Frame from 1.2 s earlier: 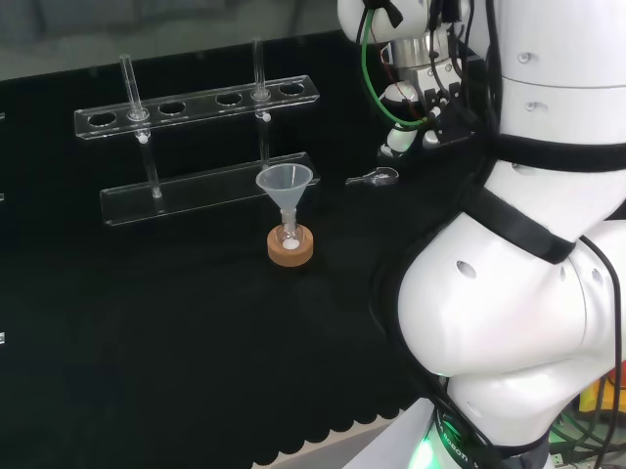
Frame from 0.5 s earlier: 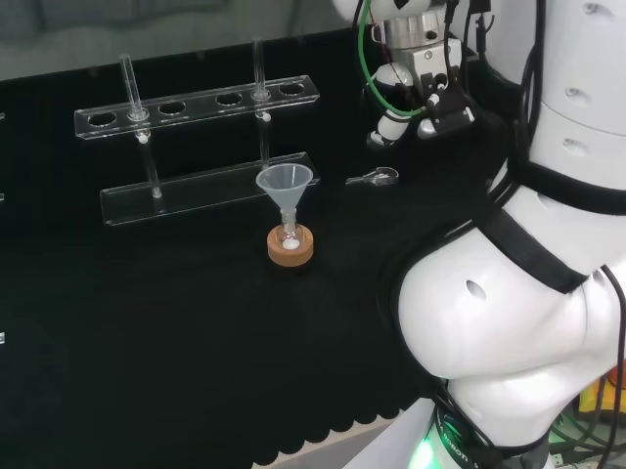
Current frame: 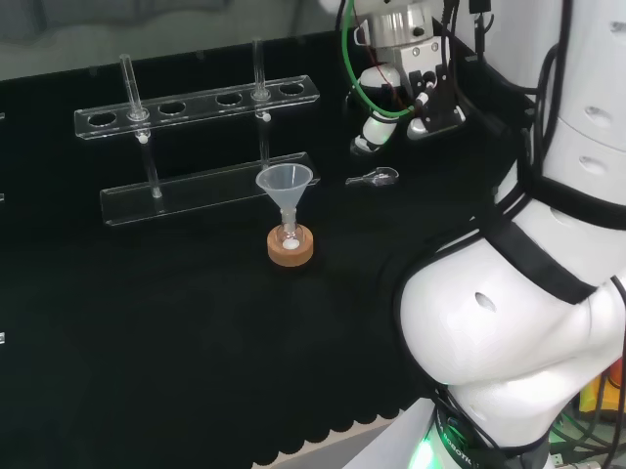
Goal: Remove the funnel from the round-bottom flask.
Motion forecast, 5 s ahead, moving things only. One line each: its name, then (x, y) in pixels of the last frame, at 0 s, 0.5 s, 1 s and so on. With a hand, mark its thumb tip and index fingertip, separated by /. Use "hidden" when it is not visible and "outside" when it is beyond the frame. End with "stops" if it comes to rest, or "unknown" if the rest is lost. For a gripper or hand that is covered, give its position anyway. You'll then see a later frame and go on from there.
translucent plastic funnel: (285, 188) (285, 188) (285, 188) (285, 188) (285, 188) (285, 188) (285, 188) (287, 187) (288, 187) (290, 182) (293, 169)
five-fingered robot hand: (356, 151)/(349, 110) (333, 157)/(324, 114) (306, 169)/(294, 123) (290, 181)/(277, 134) (283, 190)/(269, 143) (277, 198)/(262, 151) (278, 206)/(260, 159) (281, 206)/(268, 166) (284, 205)/(276, 172) (286, 201)/(281, 172) (286, 189)/(283, 159)

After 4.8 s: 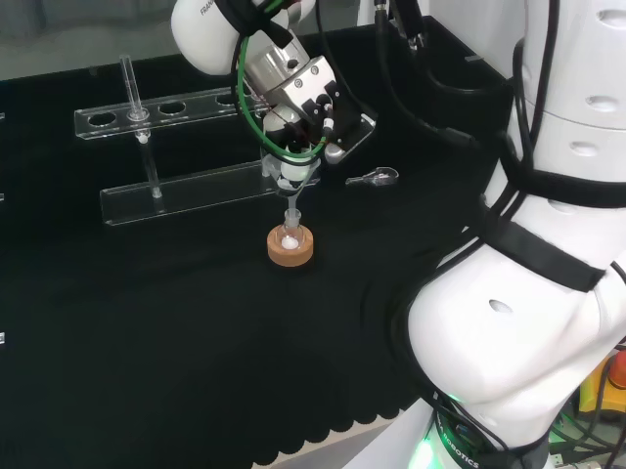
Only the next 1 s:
translucent plastic funnel: (291, 176) (294, 159) (296, 149)
five-fingered robot hand: (286, 194)/(282, 165) (288, 180)/(285, 150) (290, 170)/(288, 141)

